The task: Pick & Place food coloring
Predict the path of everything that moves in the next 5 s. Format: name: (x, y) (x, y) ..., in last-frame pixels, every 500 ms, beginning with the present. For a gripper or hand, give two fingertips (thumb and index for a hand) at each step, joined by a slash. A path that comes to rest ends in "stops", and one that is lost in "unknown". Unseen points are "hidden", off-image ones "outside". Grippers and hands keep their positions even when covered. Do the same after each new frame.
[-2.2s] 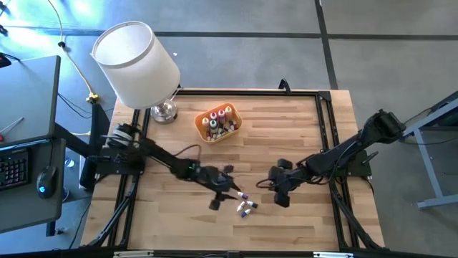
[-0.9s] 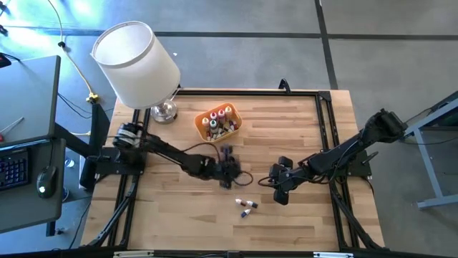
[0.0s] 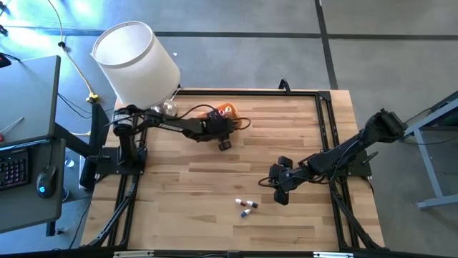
small brown food coloring bottle: (240, 202) (240, 202) (240, 202) (240, 202) (240, 201) hidden hidden hidden (220, 138) stops
robot's left gripper: (226, 124)/(228, 130) (235, 156)/(235, 163) (240, 192)/(238, 199) (243, 200)/(241, 207) (245, 198)/(244, 204) (238, 157)/(238, 160) (231, 131)/(232, 134) (234, 136)/(237, 142) (219, 142)/(221, 149) (191, 151)/(194, 159) (192, 159)/(195, 166)
robot's right gripper: (268, 186)/(268, 182) (268, 186)/(268, 182) (267, 185)/(268, 181) (267, 184)/(267, 181) (267, 184)/(267, 181) (267, 184)/(267, 181) (267, 184)/(267, 181) (261, 180)/(262, 176) (251, 174)/(252, 170) (236, 185)/(236, 181) (250, 200)/(251, 196)

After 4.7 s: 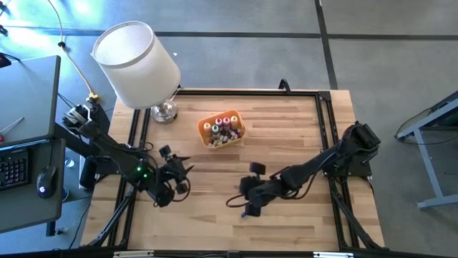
small navy food coloring bottle: hidden hidden (252, 204) (244, 184) (232, 151) (224, 132) stops
small blue food coloring bottle: (245, 213) (245, 213) (245, 213) (245, 213) (245, 213) (245, 213) (245, 213) (245, 213) (245, 213) (245, 213) (239, 201)
robot's right gripper: (240, 191)/(240, 186) (253, 204)/(254, 199) (253, 207)/(254, 202) (250, 202)/(250, 199) (231, 149)/(233, 145) (228, 130)/(230, 127) (223, 145)/(225, 138) (238, 212)/(234, 205) (243, 224)/(240, 216) (243, 217)/(240, 209) (238, 210)/(238, 207)

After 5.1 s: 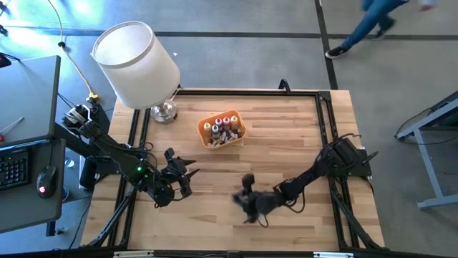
small blue food coloring bottle: (237, 199) (222, 138) (223, 136) stops
hand on the left: outside outside (324, 34)/(321, 38) (329, 60)/(326, 63) (351, 95)/(348, 98) (397, 156)/(394, 159) outside outside outside outside outside
hand on the right: (421, 9)/(424, 11) (369, 19)/(373, 23) (393, 43)/(395, 48) (412, 81)/(416, 85) (436, 161)/(440, 166) outside outside outside outside outside outside
robot's left gripper: (196, 161)/(200, 168) (196, 159)/(200, 166) (196, 159)/(199, 166) (194, 156)/(198, 164) (171, 137)/(175, 144) (175, 156)/(174, 164) (171, 155)/(170, 163) (173, 156)/(172, 164) stops
robot's right gripper: (234, 202)/(233, 199) (222, 140)/(223, 137) (223, 133)/(224, 128) (224, 136)/(226, 128) (270, 160)/(270, 153) (291, 174)/(290, 168) (297, 174)/(295, 169) (292, 172)/(291, 167) stops

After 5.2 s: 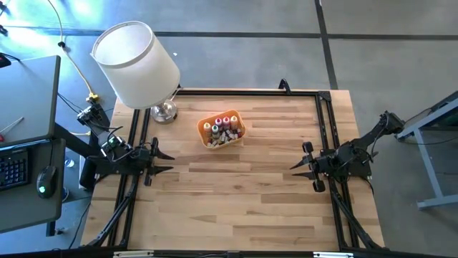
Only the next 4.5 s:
gloved hand: outside outside outside outside outside outside outside (5, 218)/(9, 204) (25, 186)/(33, 173) (31, 186)/(38, 172)

